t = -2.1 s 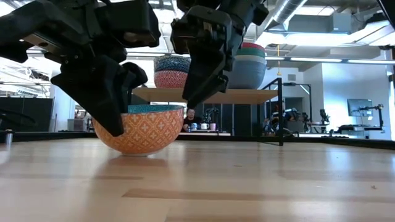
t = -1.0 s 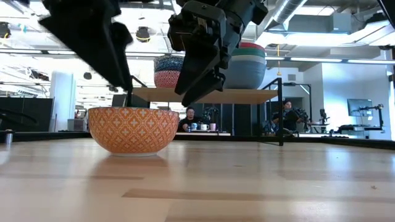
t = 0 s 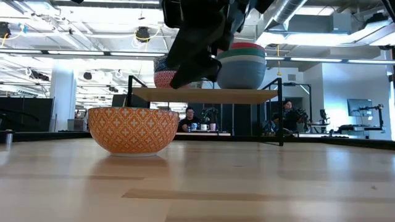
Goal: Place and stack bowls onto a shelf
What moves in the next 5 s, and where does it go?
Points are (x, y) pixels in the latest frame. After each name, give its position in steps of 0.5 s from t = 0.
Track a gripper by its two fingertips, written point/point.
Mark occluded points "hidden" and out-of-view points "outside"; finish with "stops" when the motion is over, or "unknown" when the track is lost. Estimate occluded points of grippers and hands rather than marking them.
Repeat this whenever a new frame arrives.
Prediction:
orange patterned bowl: (134, 131) (134, 131) (134, 131) (134, 131) (134, 131) (134, 131) (138, 130) (153, 126) (163, 111) (166, 81) (169, 51)
robot's left gripper: outside (62, 10)/(63, 1) (30, 33)/(32, 29) (22, 38)/(24, 36) (50, 38)/(53, 34) (86, 13)/(91, 4) (86, 36)/(93, 31) (85, 41)/(93, 36) (82, 43)/(90, 38) (79, 40)/(85, 35) (88, 26)/(93, 19)
robot's right gripper: (167, 67)/(171, 87) (155, 38)/(159, 63) (151, 26)/(155, 53) outside outside (162, 76)/(174, 90) (160, 121)/(173, 132) (166, 129)/(173, 135) (174, 135)/(176, 136) (173, 88)/(174, 90) (163, 23)/(164, 25)

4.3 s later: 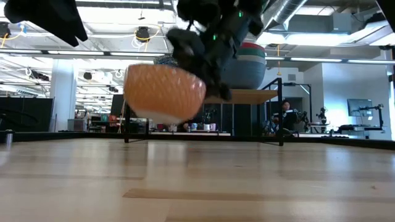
orange patterned bowl: (164, 93) (168, 63) (171, 33) (174, 15) (176, 43) (175, 56) (175, 61) stops
robot's left gripper: (78, 44)/(85, 40) (84, 30)/(90, 23) (95, 19)/(102, 11) (105, 21)/(113, 13) (112, 34)/(121, 27) (115, 36)/(125, 29) (116, 35)/(126, 28) (115, 36)/(125, 29) (128, 14)/(136, 6) outside outside
robot's right gripper: (175, 112)/(176, 113) (170, 53)/(171, 55) outside (180, 18)/(181, 19) (183, 48)/(184, 49) (181, 57)/(182, 57) (178, 54)/(181, 57) (179, 40)/(184, 45) outside outside outside

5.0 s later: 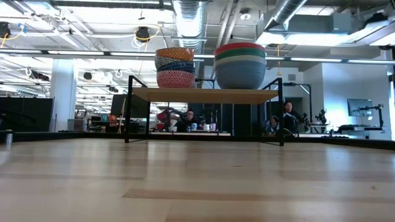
robot's left gripper: outside outside outside (186, 14)/(186, 14) (188, 6)/(188, 6) (155, 30)/(155, 30) (133, 25)/(133, 25) (121, 33)/(121, 33) (109, 36)/(109, 36) (100, 40)/(100, 40) (95, 56)/(95, 56)
robot's right gripper: outside outside outside outside (291, 13)/(291, 13) (317, 13)/(317, 13) (327, 14)/(327, 14) (326, 29)/(326, 29) (319, 40)/(318, 40) (318, 41)/(318, 41) (318, 48)/(317, 48)

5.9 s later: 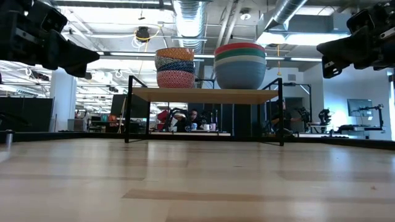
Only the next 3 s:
robot's left gripper: (95, 56)/(95, 56) (96, 57)/(96, 57) (96, 57)/(96, 57) (96, 57)/(96, 57) (103, 61)/(103, 61) stops

